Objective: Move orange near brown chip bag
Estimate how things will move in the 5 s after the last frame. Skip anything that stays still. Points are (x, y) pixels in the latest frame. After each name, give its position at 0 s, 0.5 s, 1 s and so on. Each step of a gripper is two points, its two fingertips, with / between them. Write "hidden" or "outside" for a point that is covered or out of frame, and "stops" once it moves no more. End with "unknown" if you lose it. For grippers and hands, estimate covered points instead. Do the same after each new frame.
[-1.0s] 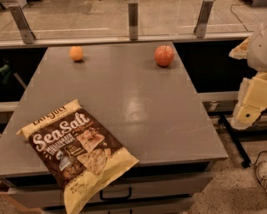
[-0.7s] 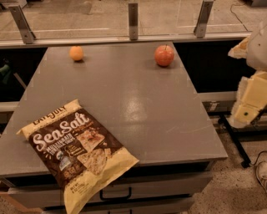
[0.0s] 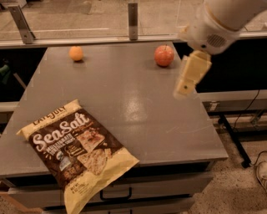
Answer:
orange: (76, 53) (76, 53) (76, 53) (76, 53) (76, 53) (76, 53) (76, 53) (76, 53) (76, 53) (76, 52) (76, 46)
robot gripper: (179, 96)/(179, 35) (133, 78)/(137, 21) (106, 70)/(113, 18) (94, 67)/(104, 22) (82, 64)/(95, 26) (72, 62)/(87, 31) (66, 65)/(82, 37) (63, 60)/(78, 38) (65, 56)/(74, 46) (67, 53)/(72, 47) (67, 48)/(72, 41)

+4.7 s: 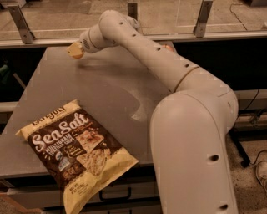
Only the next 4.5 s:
orange: (77, 51) (75, 44) (75, 52) (76, 69) (79, 83) (80, 89) (83, 93) (78, 88) (80, 87) (87, 87)
robot gripper: (68, 52)/(73, 45) (66, 46)/(71, 39) (65, 55)/(70, 47) (67, 72)/(71, 63) (70, 87)/(74, 78) (72, 94)/(76, 84) (73, 98)/(78, 88) (75, 104)/(89, 77) (79, 104)/(98, 70) (92, 98)/(111, 62)

